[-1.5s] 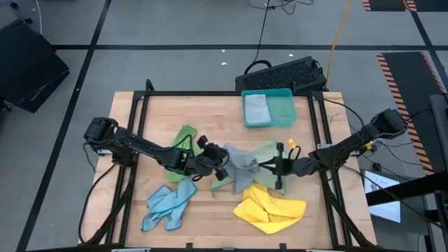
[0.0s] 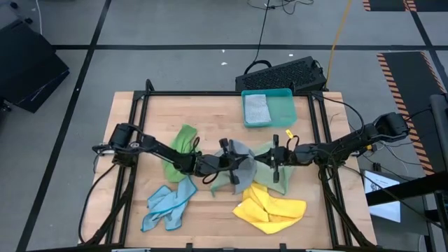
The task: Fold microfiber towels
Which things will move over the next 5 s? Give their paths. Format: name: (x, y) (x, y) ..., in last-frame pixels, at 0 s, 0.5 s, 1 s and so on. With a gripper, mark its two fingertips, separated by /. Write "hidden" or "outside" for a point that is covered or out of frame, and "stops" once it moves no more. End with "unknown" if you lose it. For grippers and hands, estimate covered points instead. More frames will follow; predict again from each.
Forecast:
robot's left gripper: (249, 155)/(249, 156) (248, 155)/(248, 155) (247, 155)/(247, 155) (247, 156)/(247, 156) (247, 156)/(247, 156) (247, 155)/(247, 155) (228, 152)/(231, 159) (221, 153)/(226, 160) (225, 152)/(226, 152) (223, 157)/(225, 159) (225, 157)/(226, 157)
robot's right gripper: (253, 158)/(253, 158) (255, 161)/(255, 155) (256, 162)/(257, 154) (253, 161)/(255, 153) (249, 161)/(250, 154) (249, 156)/(249, 155) (254, 146)/(254, 146) (256, 143)/(256, 143) (255, 144)/(255, 144) stops

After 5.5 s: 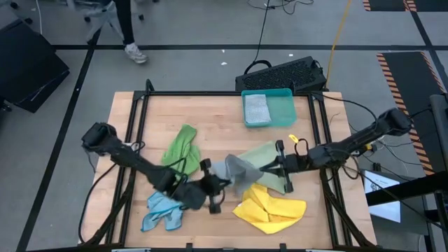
gray microfiber towel: (237, 173) (241, 188) (242, 197) (239, 186) (239, 171) (239, 176) (239, 179) stops
robot's left gripper: (232, 181)/(232, 181) (225, 200)/(225, 200) (214, 177)/(214, 178) (212, 162)/(212, 162) (210, 140)/(210, 140) (212, 168)/(212, 168) (210, 176)/(210, 177) (213, 184)/(213, 184) (211, 186)/(211, 186) stops
robot's right gripper: (260, 170)/(260, 170) (273, 189)/(273, 189) (270, 169)/(270, 169) (262, 162)/(262, 162) (259, 134)/(259, 134) (264, 155)/(264, 155) (267, 173)/(267, 173) (269, 180)/(269, 180) (269, 189)/(269, 189) (270, 193)/(270, 193) (269, 194)/(269, 194)

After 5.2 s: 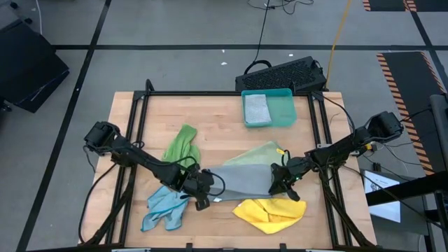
robot's left gripper: (209, 188)/(209, 189) (212, 187)/(212, 189) (209, 196)/(210, 198) (204, 191)/(207, 198) (203, 188)/(205, 195) (202, 192)/(202, 193) (205, 197)/(205, 197) (202, 194)/(202, 196) (202, 189)/(204, 195) (204, 191)/(204, 191) (205, 189)/(206, 195)
robot's right gripper: (270, 195)/(269, 193) (278, 199)/(275, 193) (279, 198)/(276, 193) (277, 195)/(273, 190) (275, 192)/(272, 187) stops

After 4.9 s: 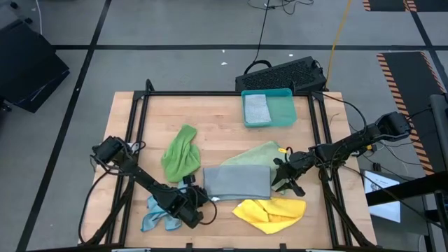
robot's left gripper: (204, 190)/(205, 194) (208, 194)/(209, 195) (208, 198)/(208, 198) (205, 203)/(205, 204) (203, 192)/(205, 198) (207, 174)/(208, 175) (207, 171)/(207, 171) (206, 166)/(206, 167) (208, 162)/(209, 167) (208, 164)/(208, 172) (207, 172)/(207, 172)
robot's right gripper: (275, 191)/(271, 186) (275, 192)/(272, 186) (275, 192)/(272, 186) (275, 192)/(272, 186) (280, 197)/(277, 192) (262, 185)/(261, 179) (250, 190)/(250, 190) (251, 191)/(251, 191) (257, 185)/(257, 185) (260, 184)/(260, 184) (252, 174)/(252, 173)

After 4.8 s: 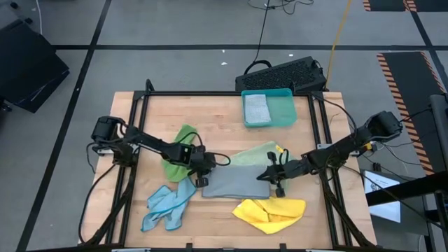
robot's left gripper: (208, 171)/(208, 172) (208, 172)/(208, 172) (207, 173)/(207, 173) (210, 176)/(210, 176) (212, 179)/(212, 179) (204, 175)/(207, 183) (198, 168)/(204, 177) (204, 169)/(209, 178) (206, 174)/(210, 183) (208, 182)/(208, 183) (207, 180)/(207, 181)
robot's right gripper: (256, 179)/(256, 178) (239, 171)/(239, 170) (216, 174)/(215, 165) (211, 179)/(209, 170) (212, 180)/(210, 176) (212, 174)/(212, 174) (216, 166)/(216, 166) (215, 166)/(215, 166) (214, 164)/(214, 164) (215, 165)/(215, 165) (216, 170)/(213, 164)

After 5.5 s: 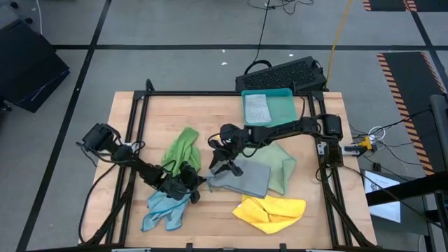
gray microfiber towel: (238, 178) (238, 178) (238, 180) (223, 186) (225, 174) (224, 171) (224, 174) (224, 175) stops
robot's left gripper: (206, 179)/(207, 180) (208, 181)/(208, 181) (217, 178)/(217, 178) (216, 168)/(216, 169) (210, 148)/(210, 149) (208, 150)/(209, 150) (211, 164)/(211, 164) (205, 168)/(205, 168) (205, 171)/(205, 171) (206, 174)/(206, 175) (203, 169)/(205, 175)
robot's right gripper: (214, 174)/(210, 168) (217, 164)/(217, 164) (231, 168)/(231, 168) (241, 176)/(241, 176) (237, 149)/(237, 149) (238, 154)/(238, 154) (237, 177)/(237, 177) (233, 182)/(233, 182) (231, 187)/(231, 186) (234, 193)/(234, 193) (234, 193)/(232, 187)

